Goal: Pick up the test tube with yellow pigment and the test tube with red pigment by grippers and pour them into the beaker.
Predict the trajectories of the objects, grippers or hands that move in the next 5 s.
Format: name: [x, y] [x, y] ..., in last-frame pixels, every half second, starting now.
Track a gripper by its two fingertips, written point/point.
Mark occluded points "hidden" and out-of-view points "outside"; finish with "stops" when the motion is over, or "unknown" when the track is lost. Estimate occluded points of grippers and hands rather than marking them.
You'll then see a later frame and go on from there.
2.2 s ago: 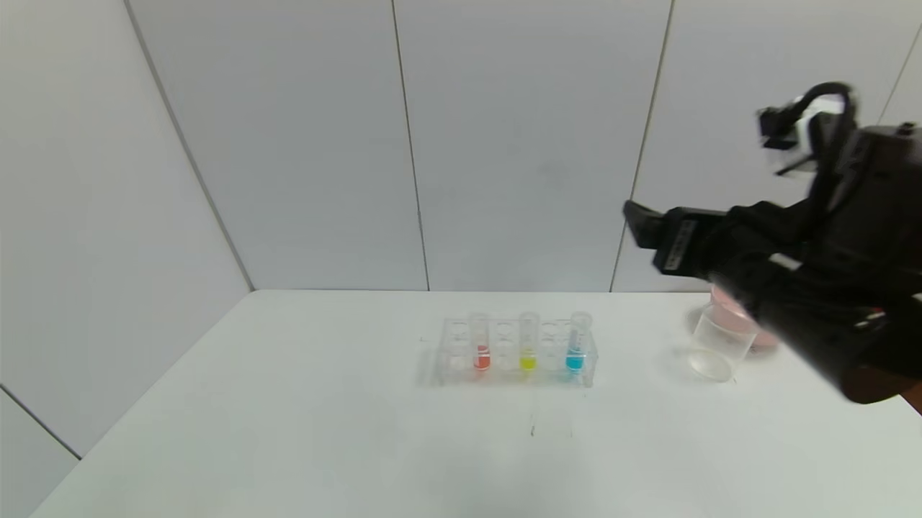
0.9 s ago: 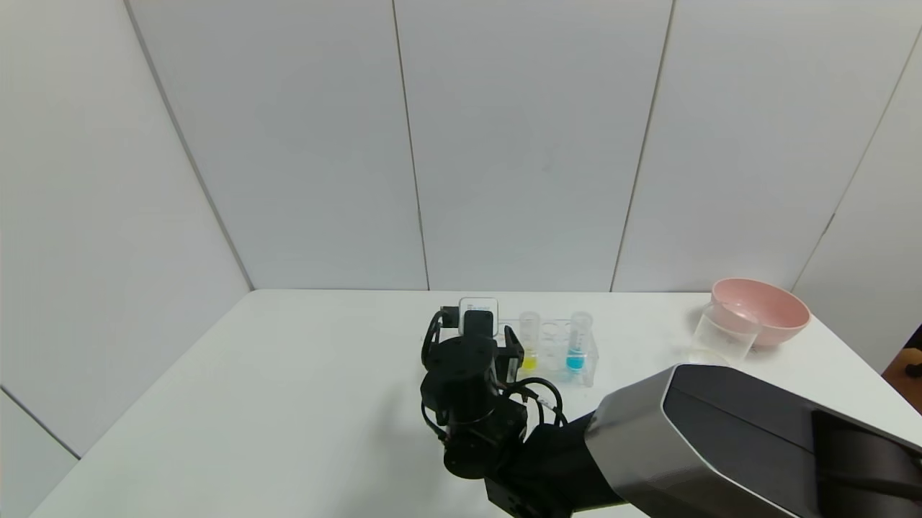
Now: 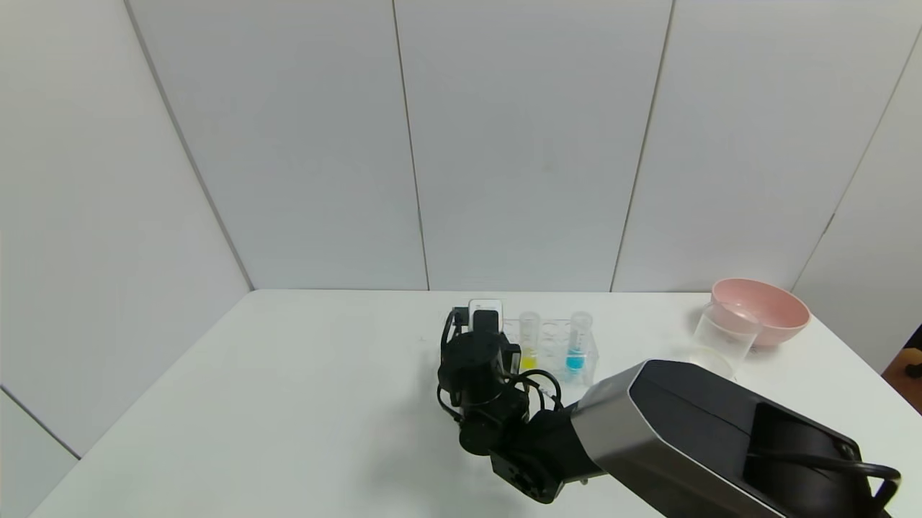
test tube with red pigment: hidden hidden hidden hidden [667, 202] [823, 210] [827, 246] [787, 267] [787, 277] [784, 271] [774, 265]
robot's right gripper: [463, 328]/[496, 329] [471, 327]/[489, 327] [473, 303]/[492, 304] [508, 233]/[528, 236] [658, 181]/[678, 182] [799, 198]/[816, 194] [798, 248]/[811, 233] [761, 273]/[771, 257] [766, 281]/[773, 264] [768, 271]/[774, 254] [756, 266]/[761, 249]

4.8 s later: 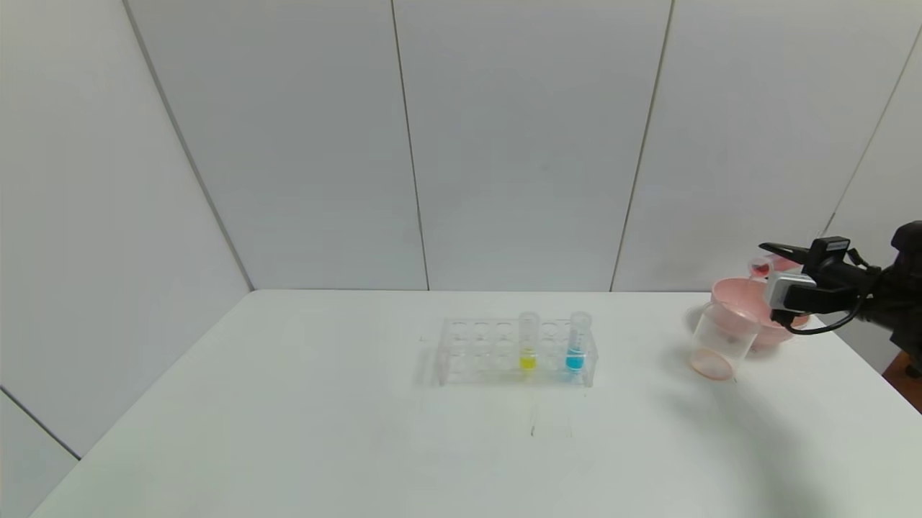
test tube with red pigment: [774, 266] [774, 263] [775, 265] [779, 261] [781, 250] [781, 244] [777, 258] [772, 272] [763, 287] [753, 302] hidden
robot's right gripper: [758, 266]/[763, 249] [756, 265]/[761, 248] [759, 268]/[764, 251] [761, 266]/[765, 249] [760, 259]/[765, 243] [771, 236]/[783, 220] [768, 235]/[786, 232] [751, 265]/[769, 265] [740, 266]/[780, 268] [725, 197]/[779, 207] [634, 238]/[709, 249]

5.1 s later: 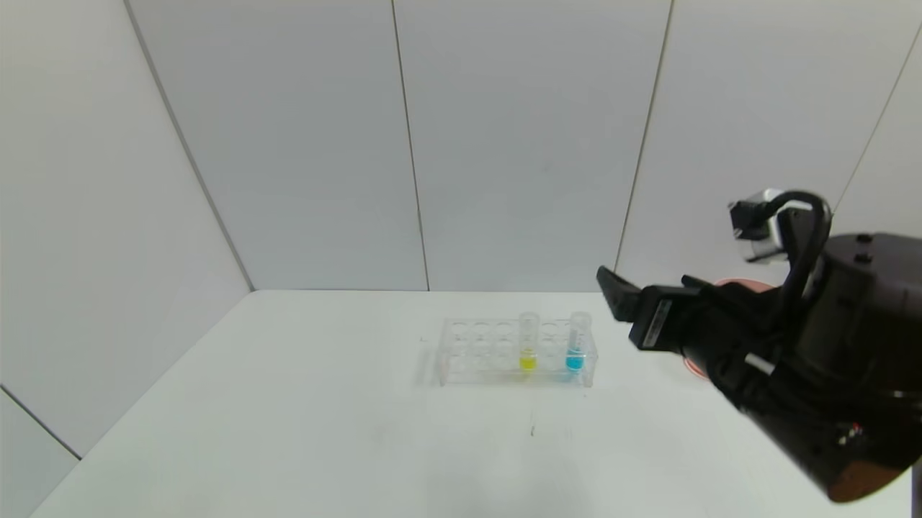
test tube with yellow pigment: [529, 344] [529, 344] [529, 344] [529, 344] hidden [536, 317] [584, 300] [675, 270] [765, 240] [784, 238] [777, 246]
robot's right gripper: [609, 271]/[688, 279] [528, 363]/[604, 356] [499, 352]/[564, 350] [506, 338]/[561, 338] [521, 339]/[545, 338] [526, 322]/[543, 322] [545, 275]/[563, 274] [645, 223]/[663, 225] [760, 230]/[775, 226] [778, 225]/[793, 215] [765, 257]/[776, 243]

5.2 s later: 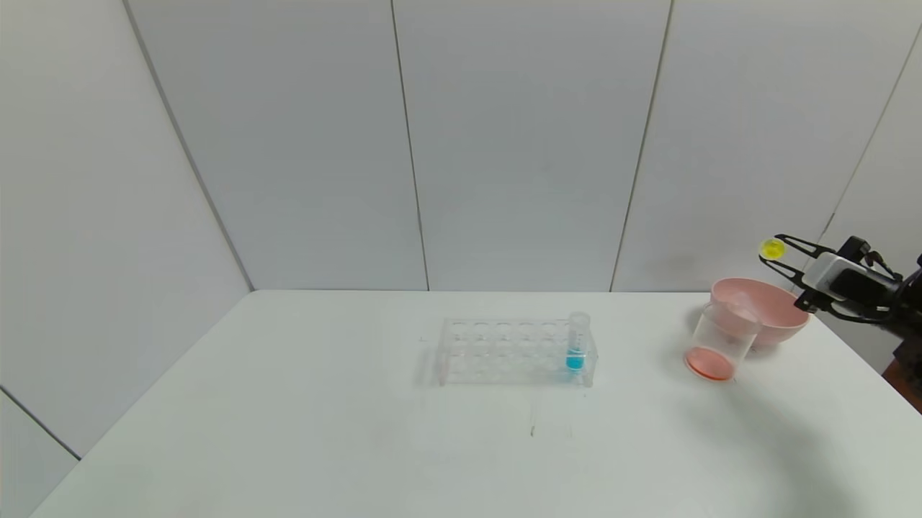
test tube with yellow pigment: [774, 249] [775, 252] [772, 258] [773, 258] [779, 256] [785, 256] [782, 262] [777, 271] [756, 306] stops
robot's right gripper: [764, 256]/[775, 242] [764, 252]/[775, 238] [768, 259]/[777, 245] [765, 264]/[773, 250] [770, 261]/[778, 248] [777, 262]/[785, 249] [789, 251]/[805, 243] [770, 261]/[787, 260] [753, 264]/[795, 259] [790, 209]/[850, 201] [917, 115]/outside

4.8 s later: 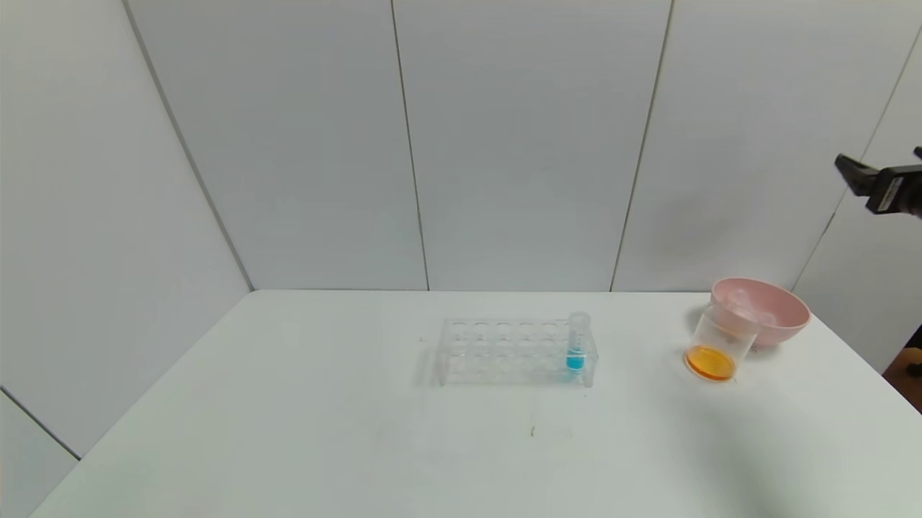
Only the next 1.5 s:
robot's right gripper: [855, 149]/outside outside outside outside

